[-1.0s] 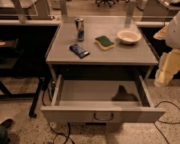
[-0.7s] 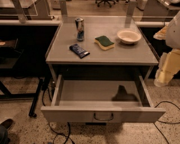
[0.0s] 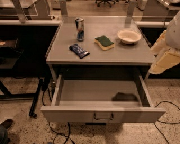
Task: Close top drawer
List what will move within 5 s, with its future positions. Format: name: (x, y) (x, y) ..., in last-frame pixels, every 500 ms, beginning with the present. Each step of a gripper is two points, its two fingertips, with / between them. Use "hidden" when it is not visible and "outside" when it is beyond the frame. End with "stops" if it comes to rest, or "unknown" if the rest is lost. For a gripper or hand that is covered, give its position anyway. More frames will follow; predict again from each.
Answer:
robot gripper with yellow fingers: (151, 51)/(150, 72) (150, 59)/(150, 62) (152, 65)/(152, 68) (154, 80)/(154, 83) (152, 107)/(152, 110) (148, 114)/(148, 117) (143, 120)/(144, 124) (140, 125)/(141, 128) (140, 125)/(140, 128) (132, 117)/(132, 120) (127, 111)/(127, 114)

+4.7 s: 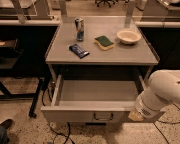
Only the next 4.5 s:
grey top drawer: (102, 99) (102, 95) (101, 93) (101, 90) (101, 87) (101, 87) (101, 87) (100, 85) (100, 84) (100, 83)
robot gripper with yellow fingers: (129, 114)/(129, 117) (126, 109)/(126, 112) (123, 104)/(123, 107) (122, 100)/(121, 103) (120, 95)/(120, 98) (121, 95)/(120, 98) (123, 90)/(123, 92) (123, 87)/(123, 90) (122, 85)/(122, 88) (122, 83)/(122, 85)

